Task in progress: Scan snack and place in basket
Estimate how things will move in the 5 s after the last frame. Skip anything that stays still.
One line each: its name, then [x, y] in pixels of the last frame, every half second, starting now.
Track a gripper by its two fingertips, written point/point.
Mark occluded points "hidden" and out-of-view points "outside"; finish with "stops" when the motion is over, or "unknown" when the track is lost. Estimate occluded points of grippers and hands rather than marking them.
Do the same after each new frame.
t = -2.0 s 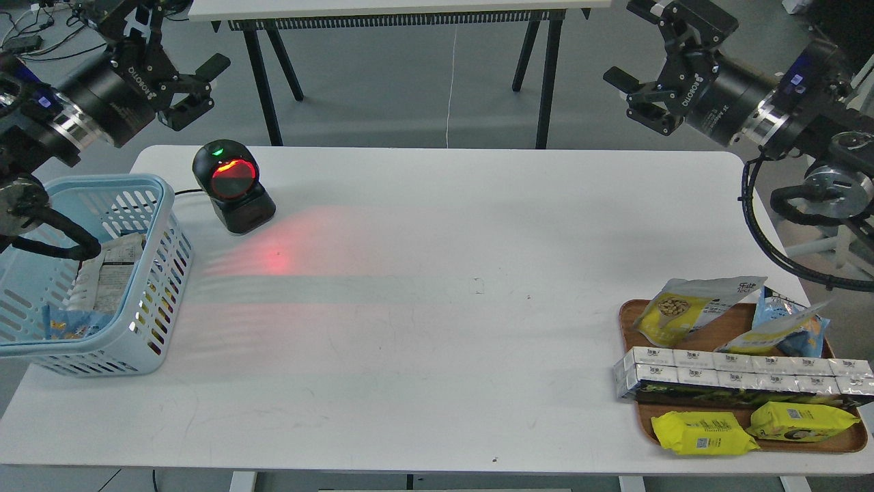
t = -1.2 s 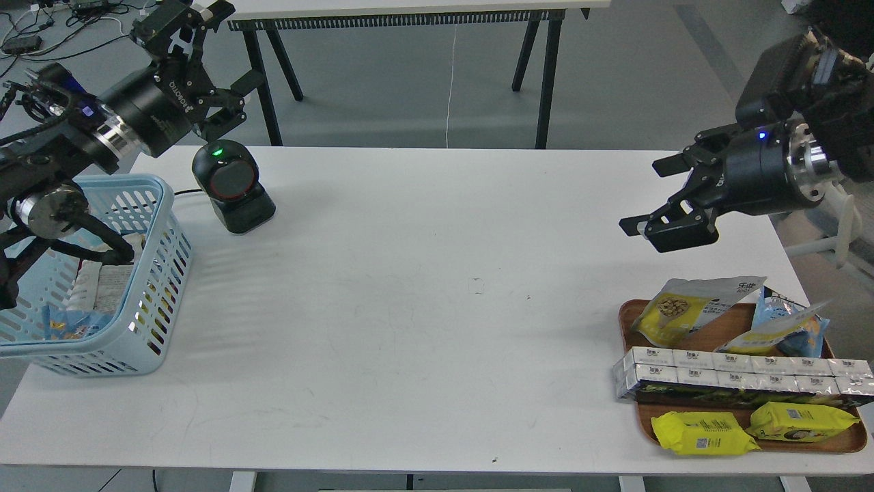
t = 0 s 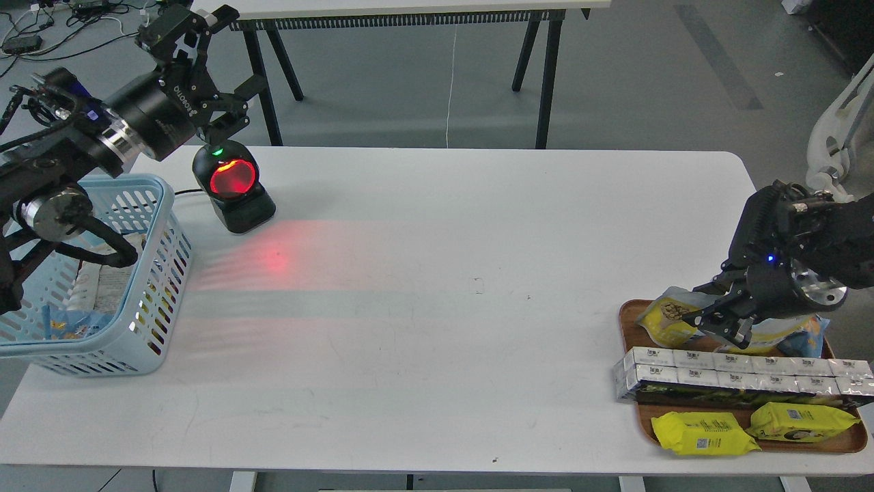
yellow and white snack pouch: [690, 316] [687, 302] [584, 227] [447, 272] [392, 312] [402, 325] stops
robot's left gripper: [242, 29]/[266, 91] [240, 30]/[264, 91] [238, 28]/[262, 90] [233, 28]/[257, 90] [232, 30]/[255, 91] [233, 30]/[256, 91] [223, 23]/[247, 85] outside/[182, 57] outside outside [366, 114]/[327, 99]
robot's right gripper: [695, 308]/[697, 304] [694, 300]/[694, 300] [587, 219]/[587, 219] [422, 262]/[422, 262] [405, 303]/[405, 303] [414, 346]/[413, 287] [351, 219]/[374, 161] outside outside outside outside

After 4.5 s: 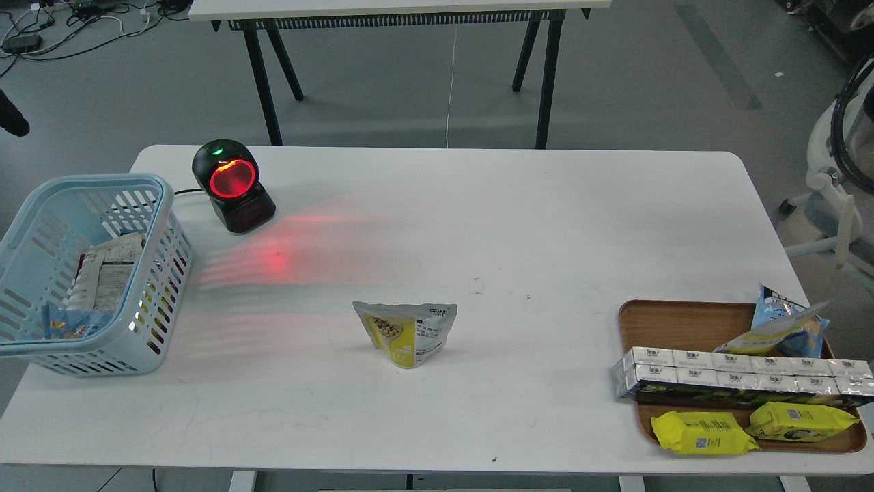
yellow and white snack pouch: [406, 331] [406, 331] [406, 331] [406, 331] [406, 331] [404, 331] [399, 324] [324, 177] [239, 182] [240, 206] [284, 211]
robot's left gripper: outside [366, 118]/[327, 101] [378, 272]/[354, 225] [424, 334]/[408, 281] [427, 337]/[412, 294] [420, 328]/[419, 323] [404, 314]/[404, 314] [323, 162]/[323, 162] [230, 165]/[230, 165] [238, 208]/[238, 208] [275, 198]/[275, 198]
robot's right gripper: outside outside outside/[730, 3] outside/[732, 27] outside/[735, 33] outside/[743, 34] outside/[745, 38] outside/[754, 33] stops

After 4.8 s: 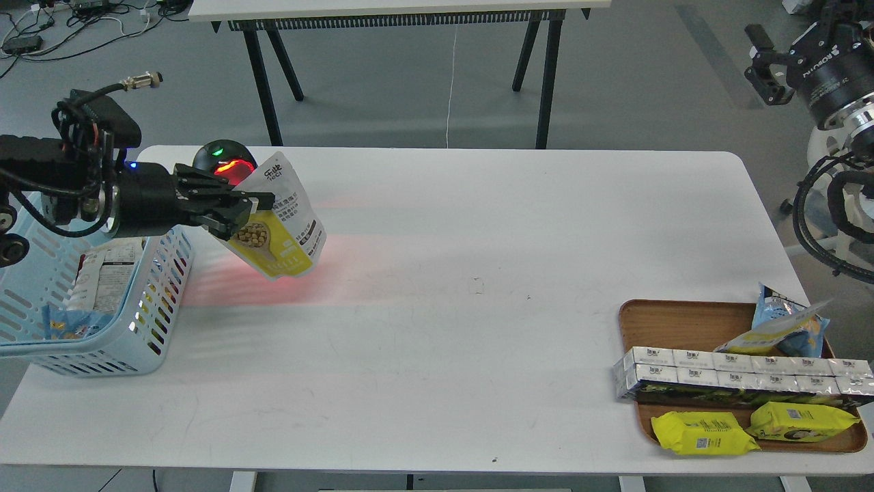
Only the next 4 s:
yellow and white snack pouch: [273, 220] [308, 192] [304, 189] [198, 138] [94, 148] [48, 228] [84, 247] [112, 261] [112, 261]
robot's left gripper: [266, 208]/[266, 208] [297, 173]/[297, 173] [322, 179]/[322, 179] [200, 110]/[200, 110] [53, 96]/[52, 96] [42, 208]/[37, 206] [72, 191]/[18, 177] outside outside/[197, 24]
robot's right gripper: outside/[754, 26] outside/[751, 28] outside/[753, 23] outside/[761, 24] outside/[756, 25] outside/[756, 25] outside/[755, 21] outside/[719, 5] outside/[687, 1]

